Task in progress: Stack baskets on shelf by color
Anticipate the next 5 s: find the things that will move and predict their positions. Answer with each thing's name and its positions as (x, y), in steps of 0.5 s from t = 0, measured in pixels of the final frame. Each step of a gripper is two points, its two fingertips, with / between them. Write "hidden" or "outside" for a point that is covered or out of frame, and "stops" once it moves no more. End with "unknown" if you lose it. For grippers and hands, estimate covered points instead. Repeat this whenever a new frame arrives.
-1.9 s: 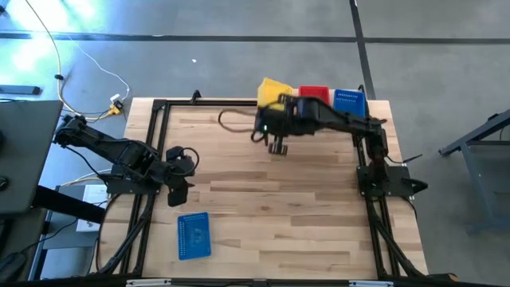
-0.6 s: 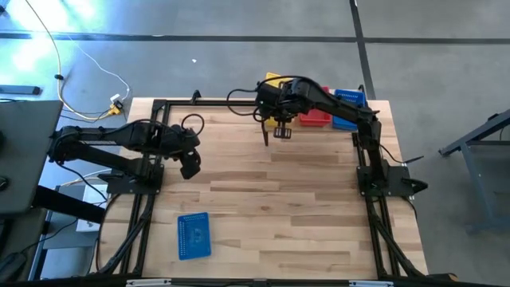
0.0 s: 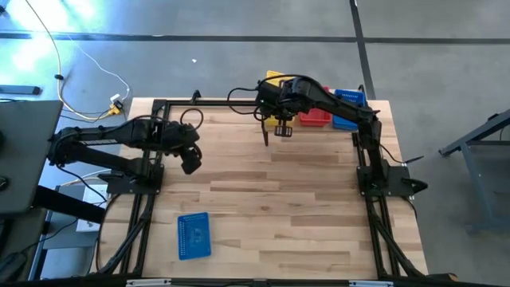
robot's left gripper: (195, 147)/(199, 154) (194, 145)/(198, 152) (194, 145)/(198, 152) (194, 145)/(198, 152) (195, 156)/(199, 163) (185, 183)/(189, 189) (169, 207)/(174, 213) (169, 218)/(175, 223) (173, 226)/(180, 230) (177, 228)/(183, 232) (187, 227)/(187, 227)
robot's right gripper: (281, 112)/(281, 112) (280, 112)/(280, 112) (280, 114)/(281, 110) (280, 113)/(281, 108) (279, 121)/(281, 116) (274, 141)/(276, 137) (273, 164)/(276, 159) (275, 185)/(277, 180) (275, 191)/(277, 186) (273, 194)/(275, 189) (273, 197)/(274, 192)

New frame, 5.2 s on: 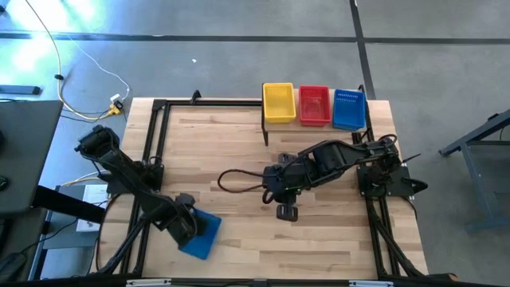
blue plastic basket: (200, 234) (228, 212) (244, 187) (250, 179) (253, 177) (256, 176) (260, 179) (265, 184) (274, 172) (306, 135) (339, 112)
robot's left gripper: (191, 223)/(191, 223) (217, 202)/(217, 202) (237, 177)/(237, 177) (244, 164)/(244, 164) (245, 167)/(245, 167) (243, 168)/(245, 169) (242, 169)/(247, 172) (242, 166)/(246, 171) (234, 146)/(238, 151) (226, 129)/(231, 134) (225, 122)/(229, 126)
robot's right gripper: (273, 198)/(273, 192) (269, 202)/(267, 196) (262, 206)/(259, 196) (257, 205)/(255, 196) (260, 200)/(259, 192) (261, 196)/(261, 196) (267, 200)/(267, 200) (273, 207)/(273, 207) (271, 195)/(271, 195) (304, 157)/(304, 157) (344, 134)/(344, 134)

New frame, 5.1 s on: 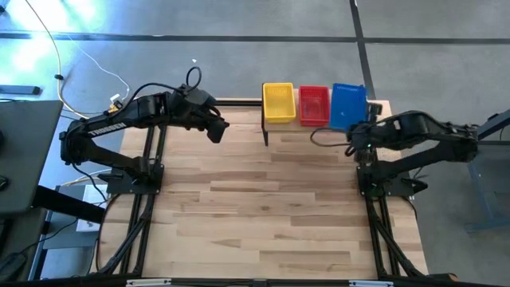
blue plastic basket: (348, 107) (356, 99) (352, 100) (350, 103) stops
robot's left gripper: (224, 121)/(229, 125) (223, 118)/(228, 122) (221, 112)/(226, 115) (220, 109)/(225, 113) (220, 109)/(225, 113) (220, 109)/(225, 113) (220, 110)/(225, 113) (220, 110)/(225, 113) (219, 123)/(222, 128) (213, 150)/(214, 157) (207, 163)/(206, 170)
robot's right gripper: (350, 130)/(350, 130) (361, 121)/(361, 121) (356, 120)/(356, 120) (353, 121)/(353, 121) (355, 121)/(355, 118) (356, 120)/(358, 115) (353, 140)/(355, 136) (356, 129)/(359, 124) (347, 142)/(351, 139) (310, 114)/(312, 111) (314, 124)/(313, 120)

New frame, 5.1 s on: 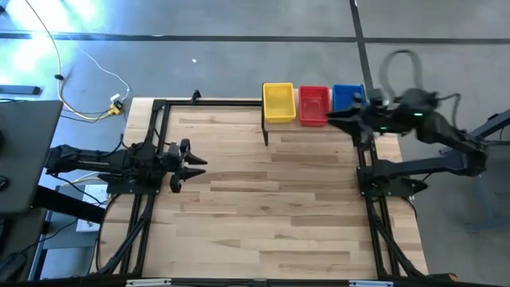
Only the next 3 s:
robot's right gripper: (324, 121)/(323, 117) (347, 135)/(346, 129) (325, 153)/(325, 148) (319, 159)/(319, 155) stops

